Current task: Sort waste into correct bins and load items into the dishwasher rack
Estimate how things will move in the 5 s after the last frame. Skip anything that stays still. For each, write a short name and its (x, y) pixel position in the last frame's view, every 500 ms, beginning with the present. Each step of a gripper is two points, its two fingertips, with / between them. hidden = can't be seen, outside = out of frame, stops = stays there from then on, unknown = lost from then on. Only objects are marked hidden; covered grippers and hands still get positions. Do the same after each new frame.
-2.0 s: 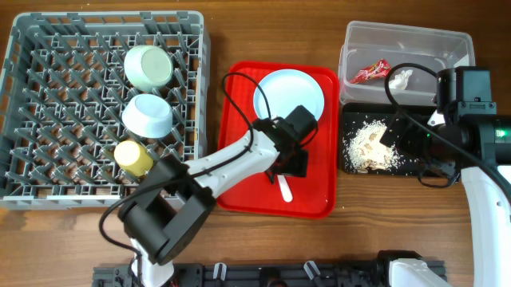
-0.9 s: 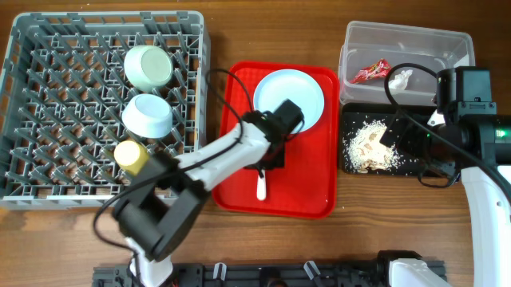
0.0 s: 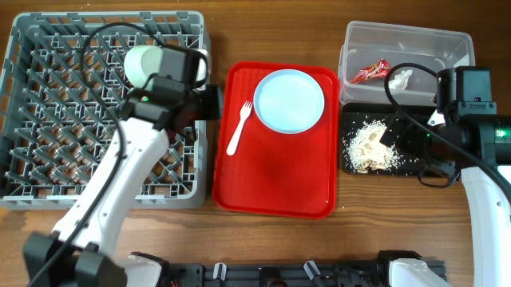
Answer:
robot's left gripper: (206, 100)/(222, 100) (235, 111)/(254, 112) (230, 111)/(248, 113) (238, 108)/(257, 111) (235, 110)/(253, 112) (235, 111)/(255, 113) (240, 109)/(252, 111) (242, 112)/(251, 113) (242, 108)/(251, 109) (227, 90)/(241, 92) (236, 105)/(250, 107)

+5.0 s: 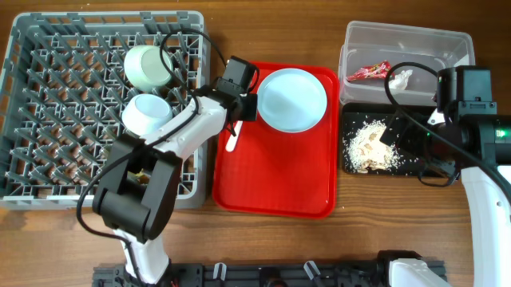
white plastic fork: (239, 125) (239, 125) (240, 123) (244, 118) (234, 113) (196, 111) (191, 117) stops
light blue plate: (292, 100) (292, 100) (292, 100) (292, 100) (292, 100) (292, 100) (292, 100) (292, 100) (278, 106) (260, 114) (205, 74)
robot's left gripper: (236, 105)/(250, 107) (238, 107)/(253, 108) (243, 108)/(251, 109) (246, 111)/(248, 111) (243, 114)/(243, 114) (187, 97)/(187, 97) (175, 100)/(196, 101) (277, 93)/(296, 101) (287, 131)/(298, 139) (283, 139)/(283, 139) (239, 71)/(239, 71)

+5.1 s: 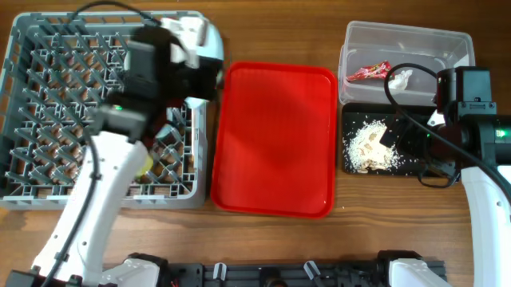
light blue plate: (192, 64) (191, 75) (190, 85) (190, 94) stops
robot's left gripper: (221, 64)/(221, 64) (195, 67)/(197, 66) (135, 97)/(168, 81) (141, 143)/(180, 128) (146, 151)/(189, 151) (143, 158)/(187, 159) stops
robot's right gripper: (389, 136)/(433, 159) (389, 136)/(433, 159) (372, 101)/(414, 118) (340, 105)/(379, 113) (372, 137)/(416, 146) (380, 142)/(424, 153) (386, 152)/(434, 156) (368, 143)/(415, 135) (353, 150)/(396, 143) stops

